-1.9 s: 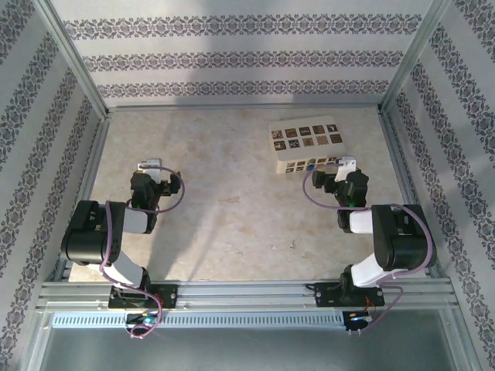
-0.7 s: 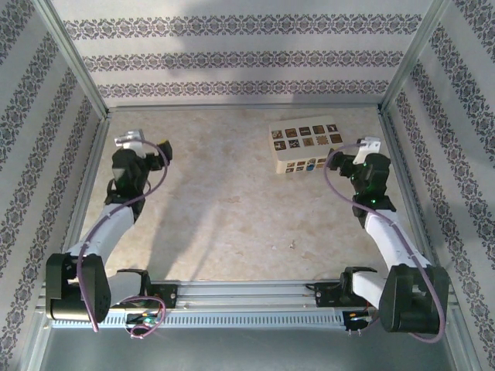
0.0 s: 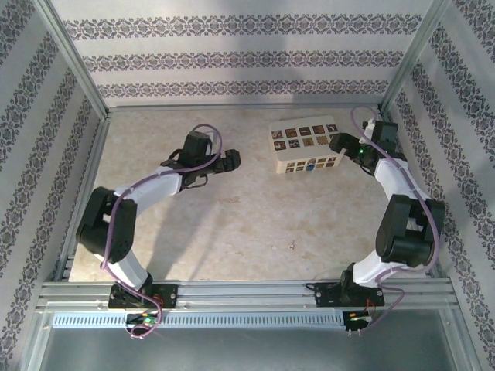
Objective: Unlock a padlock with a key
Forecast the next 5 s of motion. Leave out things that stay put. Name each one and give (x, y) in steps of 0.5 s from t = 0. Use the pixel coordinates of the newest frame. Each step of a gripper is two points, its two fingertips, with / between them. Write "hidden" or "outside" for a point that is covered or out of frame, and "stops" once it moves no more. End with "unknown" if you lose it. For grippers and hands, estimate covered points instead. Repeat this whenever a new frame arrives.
beige box with picture squares: (307, 145) (307, 145) (306, 145) (305, 145) (288, 150) (265, 154) (247, 157) stops
small blue padlock: (310, 167) (310, 167) (308, 167) (307, 168) (287, 173) (261, 177) (239, 179) stops
robot's left gripper: (217, 162)/(239, 157) (256, 152)/(276, 147) (270, 149)/(289, 142) (274, 148)/(292, 141) (260, 150)/(278, 143) (231, 148)/(250, 139) (219, 146)/(238, 137) (215, 145)/(234, 137) (192, 144)/(214, 138) (179, 183)/(200, 175) (180, 203)/(199, 192)
robot's right gripper: (336, 141)/(358, 151) (333, 130)/(353, 141) (325, 127)/(345, 136) (319, 132)/(338, 140) (305, 143)/(325, 149) (273, 156)/(294, 160) (257, 163)/(278, 165) (264, 158)/(286, 160) (287, 171)/(310, 171) (290, 218)/(311, 217) (288, 244)/(304, 241)

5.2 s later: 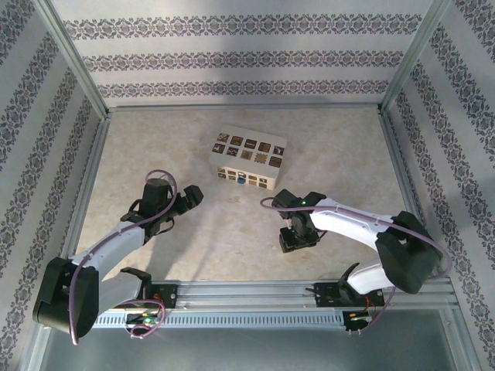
robot's left gripper: (181, 203)/(200, 192) (182, 204)/(201, 192) (182, 204)/(201, 193) (180, 197)/(200, 187) (179, 190)/(200, 182) (190, 177)/(206, 171) (209, 165)/(220, 163) (240, 164)/(247, 165) (255, 168)/(260, 169) stops
robot's right gripper: (288, 247)/(301, 244) (288, 247)/(293, 245) (289, 246)/(291, 246) (291, 244)/(291, 243) (291, 224)/(291, 223) (281, 198)/(281, 197) (267, 179)/(267, 178) (260, 178)/(260, 178) (258, 177)/(258, 177) (258, 176)/(258, 176) (259, 175)/(261, 172)

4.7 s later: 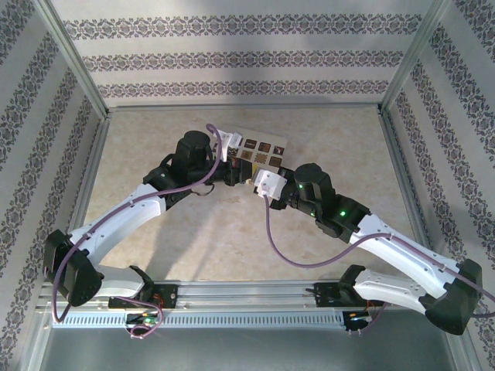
small metal key: hidden hidden (241, 161) (241, 162) hidden hidden hidden hidden (239, 165) (259, 165) (280, 171)
robot's left gripper: (258, 168)/(258, 168) (252, 166)/(252, 166) (240, 155)/(240, 155) (240, 157)/(240, 157) (241, 158)/(241, 158) (241, 158)/(241, 158) (241, 157)/(241, 157) (241, 157)/(241, 157) (235, 150)/(242, 160) (227, 142)/(242, 153) (245, 146)/(261, 153)
robot's right gripper: (259, 175)/(259, 175) (262, 175)/(272, 161) (258, 173)/(275, 153) (248, 174)/(255, 158) (240, 170)/(243, 160) (238, 167)/(240, 162) (238, 166)/(239, 164) (239, 165)/(239, 164) (241, 162)/(241, 162) (262, 162)/(262, 162) (292, 179)/(293, 179)

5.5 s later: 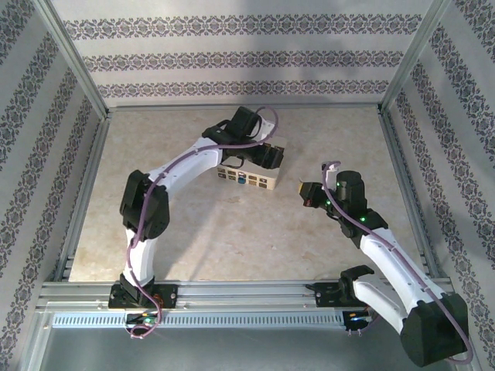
small metal key: (300, 180) (303, 183) (305, 185) (306, 185) (298, 184) (284, 181) (260, 173) (254, 170) stops
robot's left gripper: (266, 153)/(282, 160) (273, 159)/(289, 167) (273, 165)/(288, 174) (271, 175)/(286, 184) (270, 174)/(286, 183) (236, 169)/(253, 176) (214, 181)/(232, 186) (213, 181)/(225, 184) (221, 186)/(231, 187) (228, 182)/(238, 183) (235, 182)/(244, 184)
robot's right gripper: (302, 183)/(302, 183) (306, 186)/(306, 186) (307, 188)/(308, 188) (308, 189)/(308, 189) (303, 191)/(304, 191) (287, 185)/(287, 185) (262, 176)/(262, 176) (256, 175)/(257, 175) stops

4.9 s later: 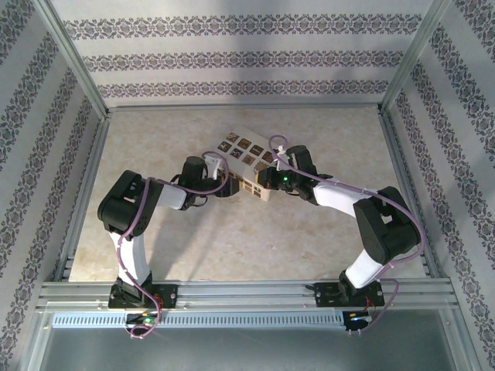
small metal key: (254, 170) (254, 170) (254, 170) (254, 170) (256, 171) (261, 197) (260, 200) (258, 200) (256, 195) (254, 191) (254, 190)
robot's left gripper: (234, 182)/(243, 183) (240, 183)/(247, 185) (243, 185)/(248, 186) (243, 184)/(247, 184) (244, 184)/(247, 184) (246, 186)/(250, 185) stops
robot's right gripper: (257, 175)/(257, 175) (257, 175)/(257, 175) (257, 175)/(257, 175) (257, 175)/(257, 175) (259, 175)/(259, 175) (263, 199)/(263, 199) (262, 208)/(262, 208) (259, 203)/(260, 203) (257, 197)/(258, 197) stops

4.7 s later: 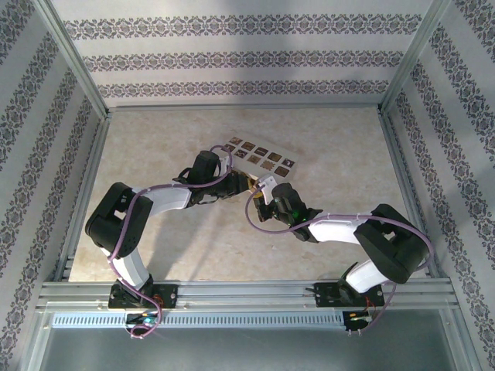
beige box with picture squares: (256, 164) (256, 164) (256, 163) (255, 163) (254, 162) (252, 161) (249, 160) (247, 158) (248, 158) (252, 158) (252, 158)
robot's left gripper: (249, 187)/(252, 186) (249, 187)/(252, 186) (249, 187)/(252, 186) (249, 187)/(252, 186) (249, 187)/(252, 185) (248, 186)/(251, 184) (246, 183)/(249, 182) (246, 180)/(249, 178) (247, 183)/(250, 181) (248, 188)/(253, 185) (228, 187)/(235, 181)
robot's right gripper: (255, 195)/(255, 194) (256, 194)/(256, 194) (257, 194)/(257, 194) (257, 194)/(257, 194) (256, 191)/(256, 191) (253, 189)/(254, 189) (250, 186)/(250, 185) (247, 182)/(248, 181) (249, 185)/(249, 185) (250, 189)/(250, 188) (249, 190)/(249, 190)

